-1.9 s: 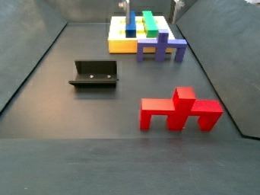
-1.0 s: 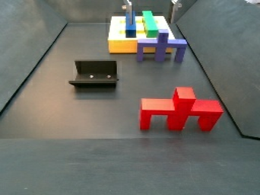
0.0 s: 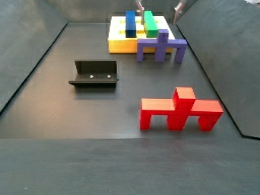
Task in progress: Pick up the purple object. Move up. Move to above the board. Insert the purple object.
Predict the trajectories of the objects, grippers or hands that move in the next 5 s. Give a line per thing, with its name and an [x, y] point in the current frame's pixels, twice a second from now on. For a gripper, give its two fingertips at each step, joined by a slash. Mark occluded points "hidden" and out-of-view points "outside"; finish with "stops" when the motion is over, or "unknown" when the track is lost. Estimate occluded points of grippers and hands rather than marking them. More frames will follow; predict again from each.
purple three-legged block: [162, 46] [162, 46] [162, 46] [163, 45] [164, 45] [164, 45] [164, 45] [165, 45] [166, 32] hidden hidden
gripper: [142, 22]/[171, 23] [149, 29]/[176, 30] [150, 34]/[175, 34] [151, 36]/[176, 36] [151, 38]/[177, 38] [158, 37]/[169, 37] [158, 36]/[170, 36] [158, 37]/[170, 37] [161, 25]/[173, 25] outside outside

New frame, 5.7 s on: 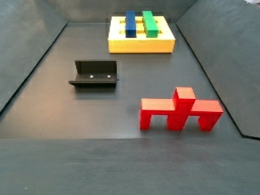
purple three-legged block: hidden hidden hidden [145, 1] [142, 2] [140, 3] [141, 5] [140, 6] [140, 8] [140, 9] [140, 10]
gripper: outside outside outside outside outside outside outside outside outside [135, 1]/[144, 0] [135, 0]/[144, 0]

